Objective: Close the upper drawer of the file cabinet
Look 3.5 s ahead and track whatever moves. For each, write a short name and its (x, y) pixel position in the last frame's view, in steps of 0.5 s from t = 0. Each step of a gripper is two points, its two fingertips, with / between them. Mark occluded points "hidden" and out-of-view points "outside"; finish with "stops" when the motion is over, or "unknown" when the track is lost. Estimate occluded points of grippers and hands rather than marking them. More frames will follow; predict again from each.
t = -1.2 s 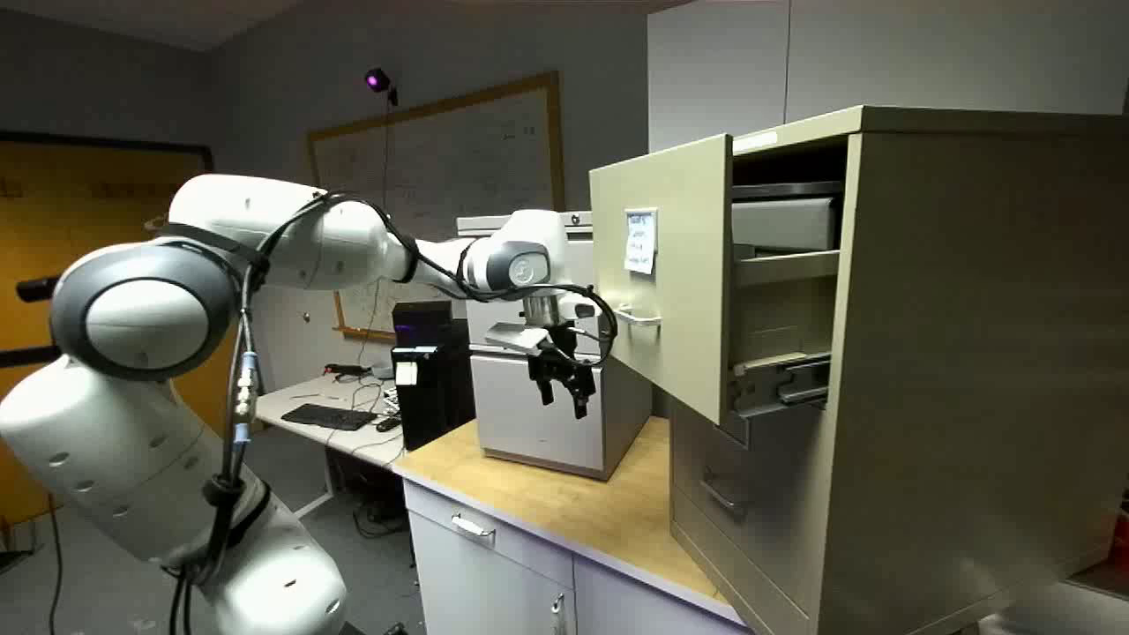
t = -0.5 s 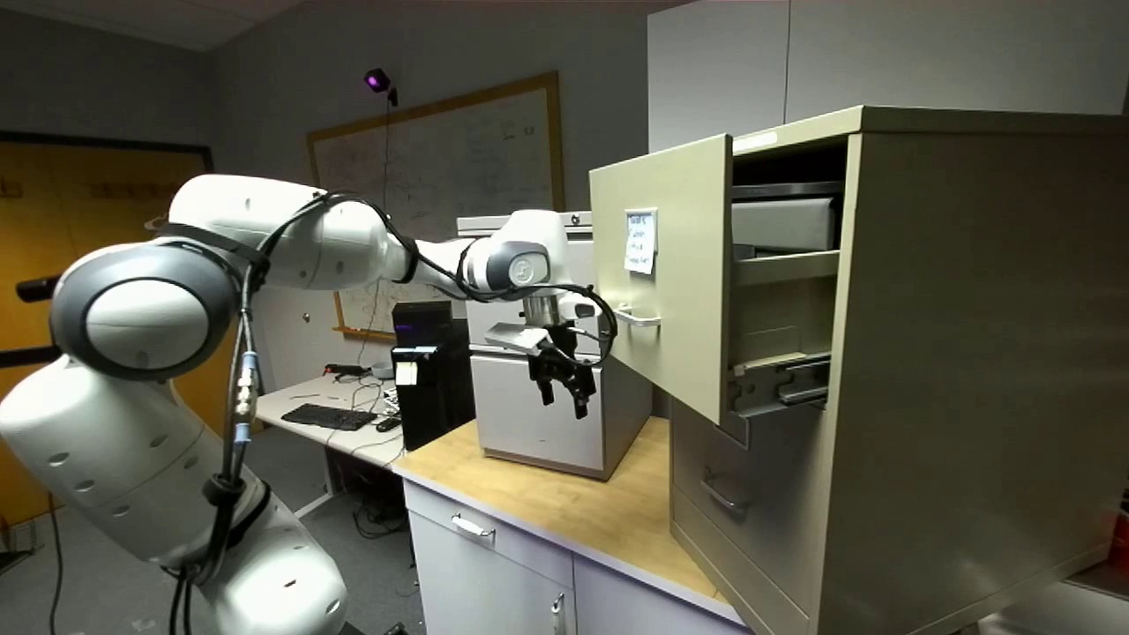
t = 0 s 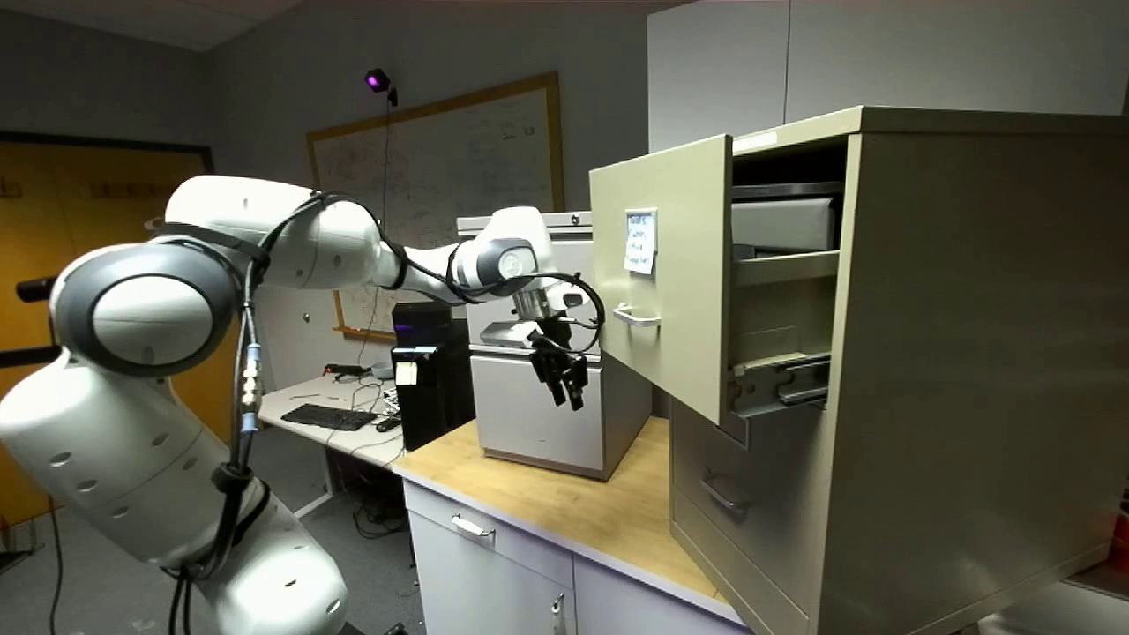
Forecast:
beige metal drawer with paper note: (709, 282) (709, 282) (709, 282) (711, 282) (715, 282) (729, 278) (744, 275) (751, 273)
gripper: (577, 408)/(561, 403) (556, 374)/(555, 374) (573, 327)/(572, 327) (605, 301)/(605, 301) (609, 301)/(609, 301) (628, 299)/(628, 299) (650, 297)/(650, 296) (661, 295)/(661, 295)

